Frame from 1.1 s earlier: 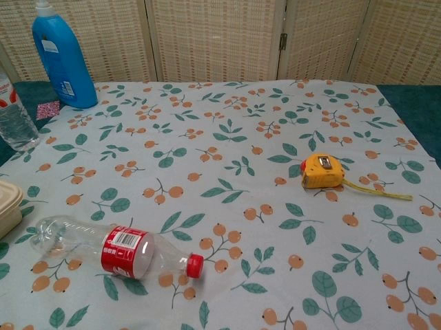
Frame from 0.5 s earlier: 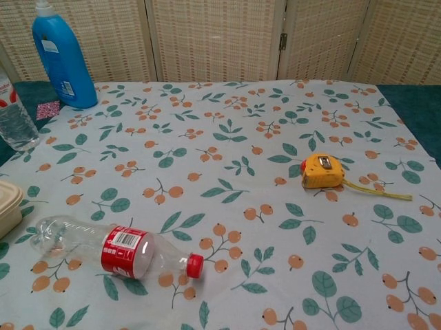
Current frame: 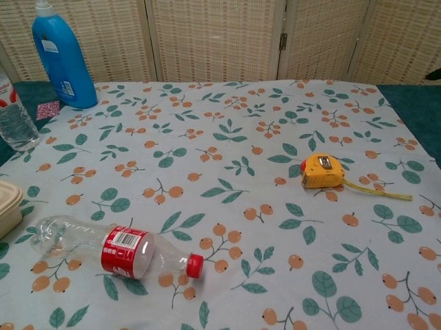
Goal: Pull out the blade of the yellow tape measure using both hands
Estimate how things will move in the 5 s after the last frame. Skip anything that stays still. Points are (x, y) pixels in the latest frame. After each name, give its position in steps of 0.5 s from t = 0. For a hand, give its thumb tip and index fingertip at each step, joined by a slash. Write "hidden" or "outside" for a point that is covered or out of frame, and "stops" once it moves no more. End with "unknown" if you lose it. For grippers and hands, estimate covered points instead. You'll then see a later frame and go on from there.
yellow tape measure: (323, 172) (323, 172) (323, 172) (321, 171) (290, 138) (235, 112) (200, 109) (182, 115) (179, 116) (179, 117) (180, 113)
left robot hand: outside outside outside outside outside (143, 98)/(158, 27) (169, 106)/(184, 34) (173, 109)/(186, 40) (171, 109)/(184, 44) (159, 93)/(175, 59) (151, 83)/(161, 82)
right robot hand: (440, 124)/(426, 77) (352, 168)/(322, 118) (334, 181)/(304, 140) (324, 185)/(304, 155) (289, 156)/(277, 121) (229, 129)/(229, 93) (194, 127)/(196, 90) (176, 134)/(177, 95) (172, 135)/(175, 96) (174, 135)/(176, 97) (175, 132)/(178, 94)

